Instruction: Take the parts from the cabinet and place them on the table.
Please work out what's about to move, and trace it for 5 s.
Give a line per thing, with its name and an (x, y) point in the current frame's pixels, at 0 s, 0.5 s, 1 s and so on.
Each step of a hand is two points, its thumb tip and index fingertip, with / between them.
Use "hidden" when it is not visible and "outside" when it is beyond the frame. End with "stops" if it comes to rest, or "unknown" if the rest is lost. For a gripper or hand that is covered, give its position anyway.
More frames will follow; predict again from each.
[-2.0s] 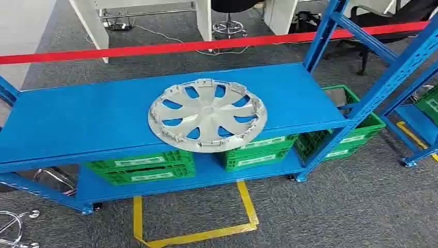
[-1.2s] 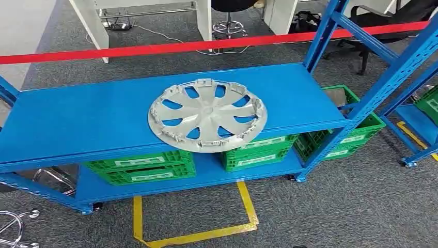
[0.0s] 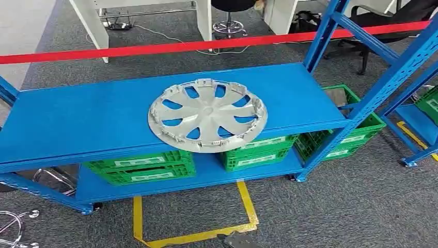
right robot hand: (222, 247)/(217, 236) (172, 247)/(170, 222) (166, 246)/(157, 202) (167, 225)/(153, 188) (157, 205)/(133, 181) (159, 182)/(133, 157) (166, 176)/(144, 156) (177, 170)/(159, 156) (194, 152)/(179, 138) (206, 145)/(192, 127) (210, 147)/(197, 132)

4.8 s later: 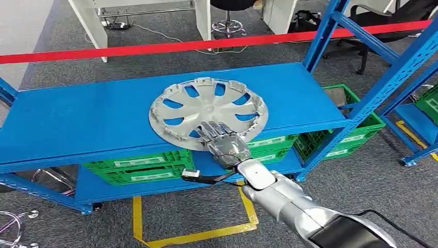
gray plastic hubcap: (209, 114) (209, 114) (209, 114) (209, 114) (212, 113) (217, 111) (212, 86) (192, 60) (170, 62) (160, 76) (161, 98)
right robot hand: (209, 146)/(196, 129) (211, 149)/(199, 136) (211, 148)/(199, 137) (211, 146)/(199, 138) (209, 144)/(196, 138) (205, 142)/(192, 134) (190, 131)/(170, 122) (170, 127)/(142, 116) (159, 139)/(129, 132) (159, 147)/(128, 142) (165, 150)/(135, 145)

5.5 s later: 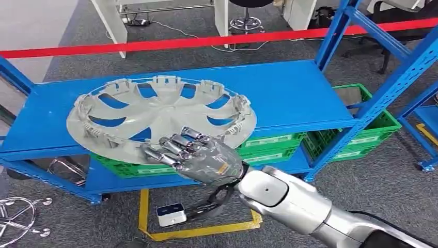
gray plastic hubcap: (162, 121) (163, 115) (165, 110) (171, 109) (179, 110) (187, 113) (196, 111) (217, 102) (254, 95) (280, 96) (292, 93)
right robot hand: (171, 152)/(143, 148) (173, 149)/(144, 145) (174, 146)/(146, 142) (180, 143)/(152, 139) (186, 141)/(159, 137) (198, 145)/(171, 142) (209, 146)/(182, 143) (229, 141)/(204, 136) (262, 136)/(239, 128) (283, 135)/(266, 123) (293, 132)/(276, 120)

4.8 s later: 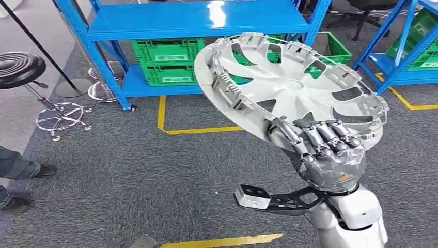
gray plastic hubcap: (290, 94) (294, 91) (299, 89) (294, 88) (293, 89) (288, 84) (322, 69) (326, 72) (326, 78) (330, 82) (328, 83)
right robot hand: (293, 133)/(276, 121) (294, 130)/(276, 119) (298, 127)/(287, 113) (295, 127)/(283, 113) (294, 127)/(282, 114) (291, 130)/(270, 121) (319, 130)/(294, 121) (324, 133)/(298, 124) stops

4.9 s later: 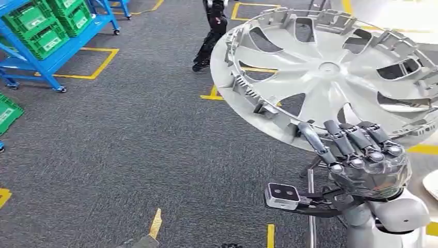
gray plastic hubcap: (327, 82) (330, 84) (329, 87) (327, 89) (325, 91) (324, 93) (325, 94) (326, 96) (328, 98) stops

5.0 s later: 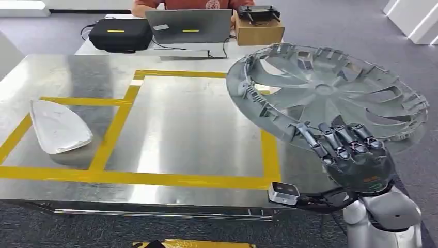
gray plastic hubcap: (326, 100) (325, 100) (292, 111) (255, 121) (218, 132) (218, 131) (218, 132) (217, 138) (217, 145) stops
right robot hand: (322, 136)/(299, 126) (320, 137)/(296, 127) (296, 142)/(272, 135) (264, 150)/(237, 145) (231, 158)/(203, 156) (230, 157)/(202, 154) (227, 157)/(200, 153) (220, 161)/(195, 148) (213, 165)/(190, 144) (209, 164)/(189, 138) (209, 162)/(188, 136)

